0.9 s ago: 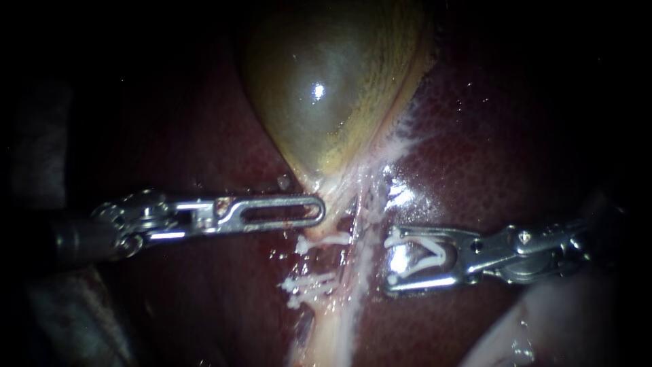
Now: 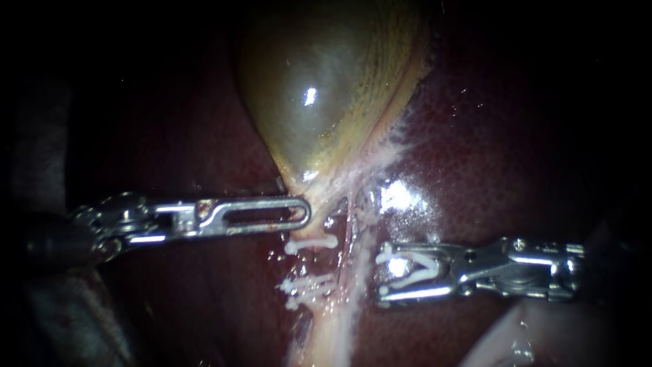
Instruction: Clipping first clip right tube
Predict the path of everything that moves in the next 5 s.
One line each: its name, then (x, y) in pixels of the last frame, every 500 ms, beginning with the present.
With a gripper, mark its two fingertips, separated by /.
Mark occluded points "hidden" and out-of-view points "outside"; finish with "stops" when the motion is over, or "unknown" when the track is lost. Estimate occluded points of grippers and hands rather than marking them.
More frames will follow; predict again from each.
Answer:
white plastic clip: (407, 268) (398, 266) (389, 263) (381, 260) (370, 262) (359, 265) (349, 270) (342, 279) (336, 283) (333, 281) (333, 277)
left gripper: (310, 210)/(307, 215) (302, 213)/(299, 218) (297, 215)/(294, 220) stops
right gripper: (382, 248)/(377, 302) (373, 245)/(368, 297) (364, 243)/(359, 293) (356, 241)/(348, 288) (347, 243)/(338, 288) (337, 246)/(326, 290) (328, 252)/(317, 294) (321, 264)/(311, 302) (316, 269)/(306, 303) (312, 272)/(305, 296) (309, 273)/(307, 286)

